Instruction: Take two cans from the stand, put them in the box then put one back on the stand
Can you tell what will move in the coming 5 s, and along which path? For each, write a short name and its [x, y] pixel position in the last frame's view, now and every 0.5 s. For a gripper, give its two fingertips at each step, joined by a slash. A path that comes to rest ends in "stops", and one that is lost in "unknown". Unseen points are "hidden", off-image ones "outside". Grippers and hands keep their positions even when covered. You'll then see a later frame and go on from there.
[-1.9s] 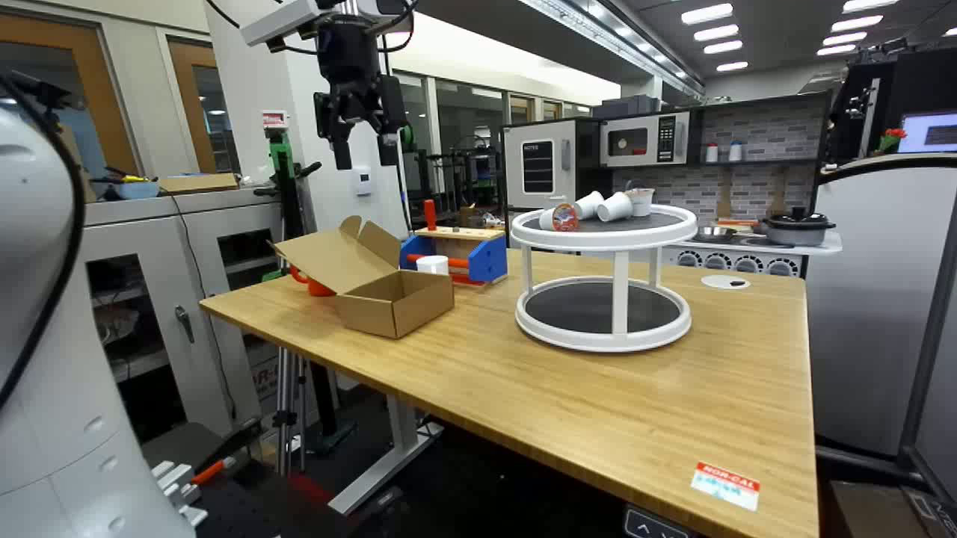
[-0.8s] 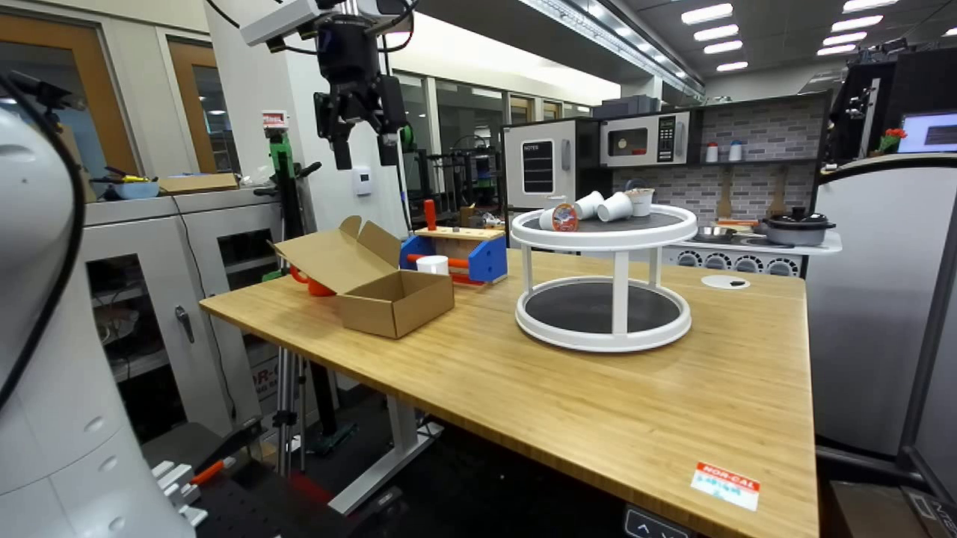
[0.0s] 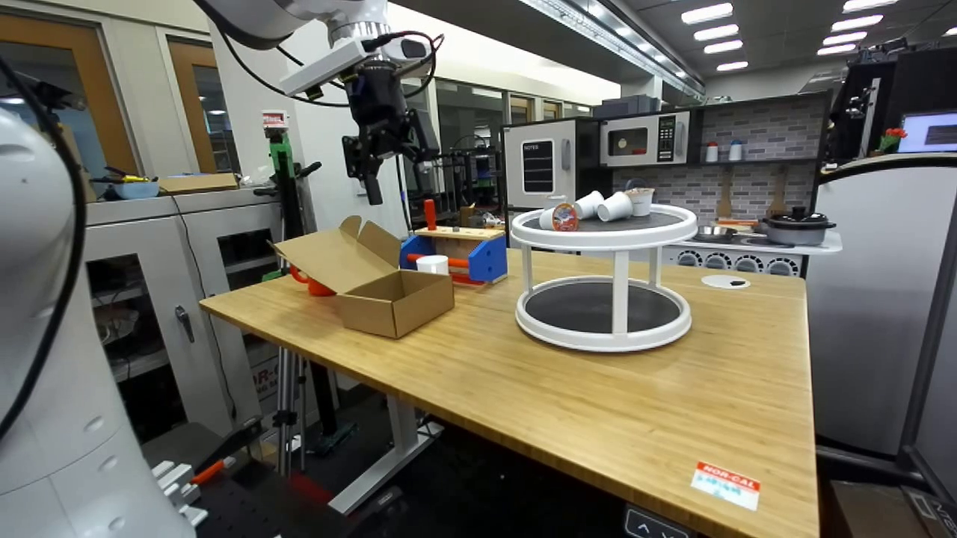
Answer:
gripper: [424, 192]/[379, 204] [425, 193]/[384, 196] [471, 196]/[433, 200] [478, 192]/[441, 197] [478, 192]/[441, 197] [481, 186]/[442, 194] [499, 175]/[461, 185] [529, 182]/[494, 190] [538, 181]/[505, 189] [539, 185]/[505, 192] [545, 192]/[512, 199]

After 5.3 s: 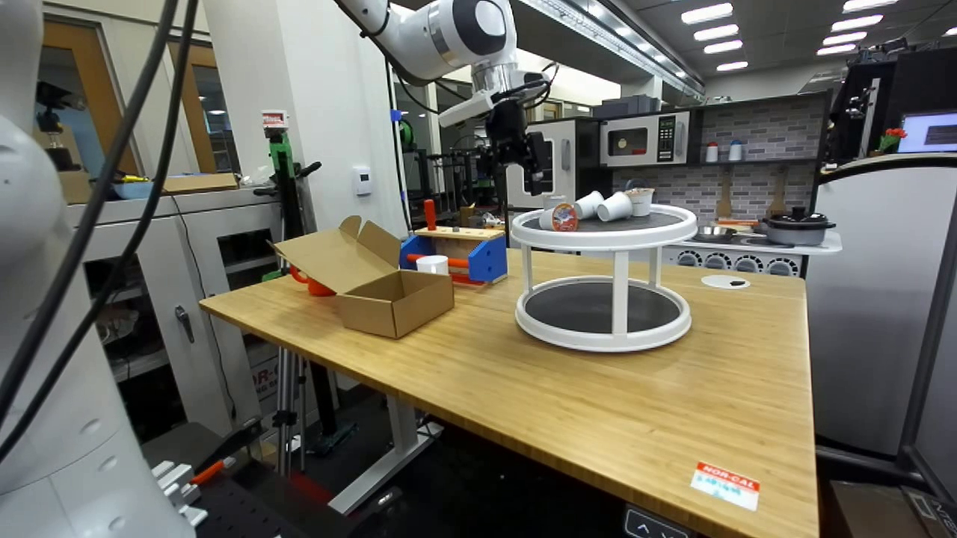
white coffee pod: [556, 206] [556, 206] [556, 206] [556, 206] [556, 206] [556, 206] [556, 206] [555, 206] [551, 206] [549, 201] [551, 179]
gripper: [537, 195]/[504, 199] [547, 186]/[515, 189] [557, 186]/[525, 190] [562, 187]/[530, 191] [562, 190]/[531, 193] [568, 200]/[536, 204] [570, 198]/[538, 202] [569, 198]/[538, 202] [560, 204]/[542, 206] [558, 202]/[540, 205] [563, 173]/[543, 180]

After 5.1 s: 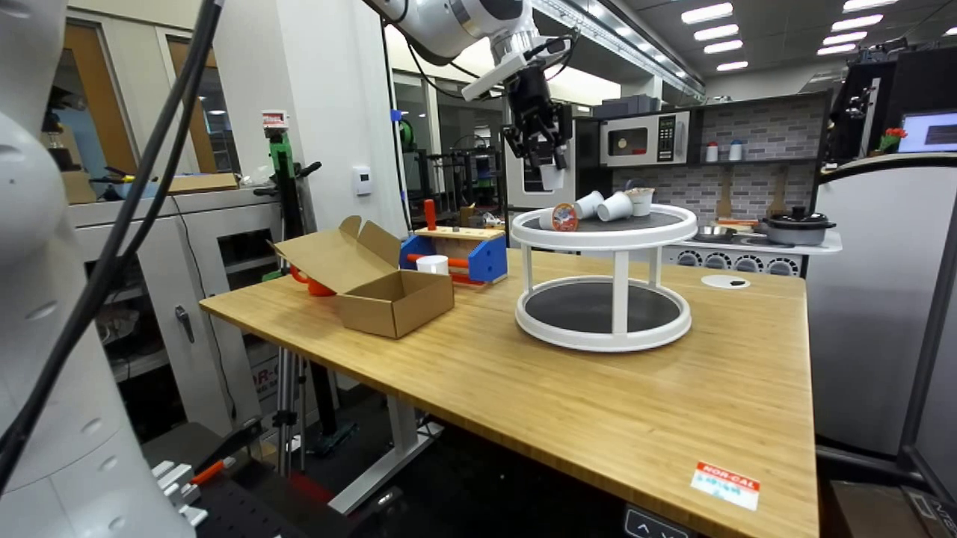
white coffee pod: [552, 176] [512, 172] [468, 180] [437, 193] [419, 203] [406, 214] [418, 237] [408, 245] [393, 251] [384, 263] [384, 276]
gripper: [561, 169]/[540, 177] [521, 164]/[499, 172] [478, 174]/[455, 180] [451, 187]/[427, 192] [434, 198]/[410, 202] [420, 210]/[395, 210] [436, 236]/[411, 239] [422, 228]/[398, 231] [411, 245]/[386, 248] [393, 254]/[368, 256] [401, 276]/[376, 278]

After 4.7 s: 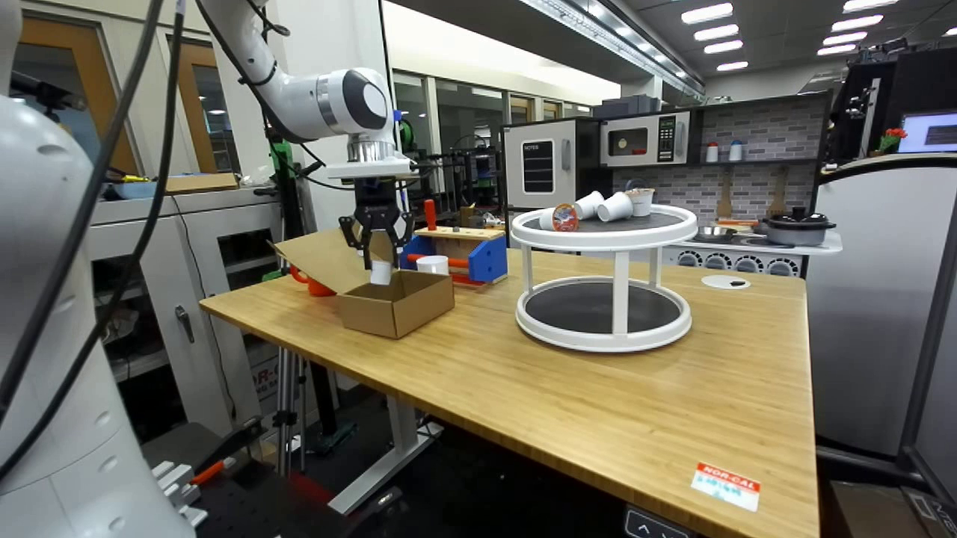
white coffee pod: [381, 272] [387, 280] [394, 282] [407, 282] [414, 288] [418, 287] [414, 296] [414, 296] [414, 296] [415, 297] [423, 298]
gripper: [396, 267]/[371, 269] [402, 276]/[378, 278] [406, 278]/[383, 280] [420, 280]/[398, 282] [428, 286]/[406, 288] [432, 286]/[410, 287] [435, 284]/[404, 287] [436, 284]/[404, 286] [436, 284]/[404, 286] [436, 284]/[404, 286] [460, 283]/[421, 286]

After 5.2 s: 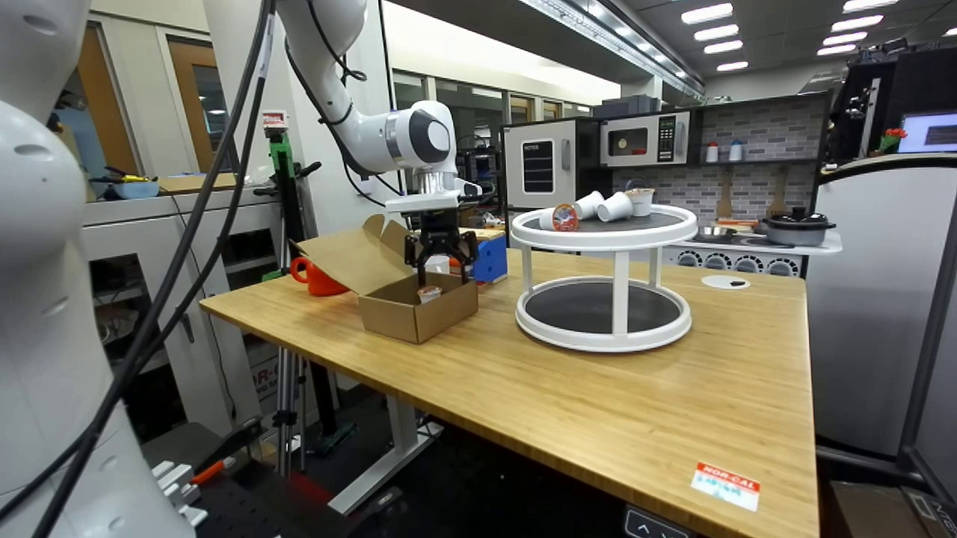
gripper: [464, 284]/[424, 286] [462, 286]/[422, 286] [436, 270]/[395, 272] [464, 245]/[426, 245] [499, 243]/[468, 241] [501, 239]/[472, 236] [496, 233]/[465, 231] [495, 219]/[463, 217] [532, 201]/[504, 197] [564, 195]/[541, 195] [551, 190]/[534, 194]

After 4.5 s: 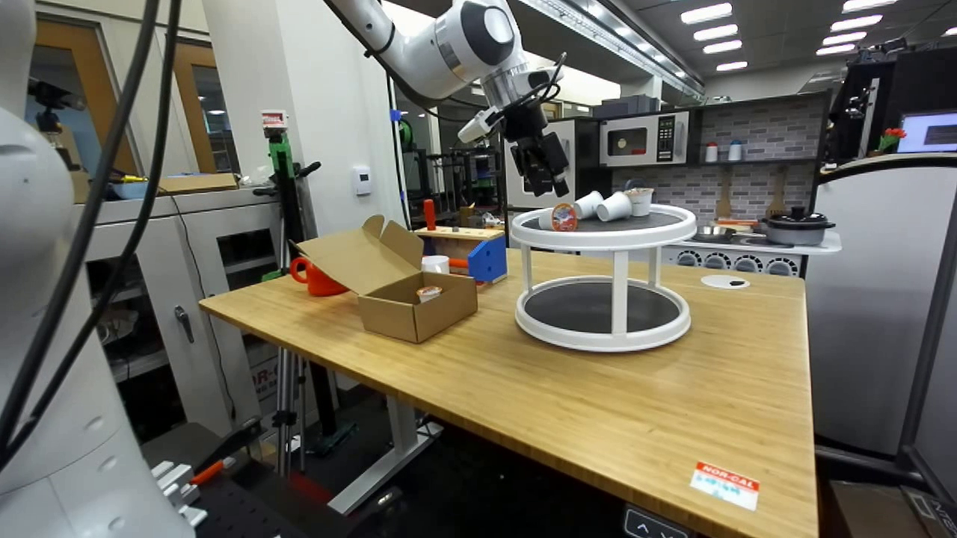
white coffee pod with orange lid: [559, 218] [560, 217] [561, 215] [573, 220] [574, 220] [574, 220] [578, 221] [585, 220] stops
white coffee pod: [640, 202] [636, 202] [633, 202] [624, 200] [624, 200] [624, 200] [621, 200] [615, 200] stops
gripper: [563, 194]/[541, 195] [550, 191]/[534, 195] [542, 215]/[530, 214] [561, 211]/[550, 208] [555, 206]/[544, 203] [557, 203]/[545, 201] [557, 205]/[545, 203] [574, 214]/[565, 216] [564, 193]/[550, 196] [559, 172]/[543, 176] [559, 172]/[543, 176]

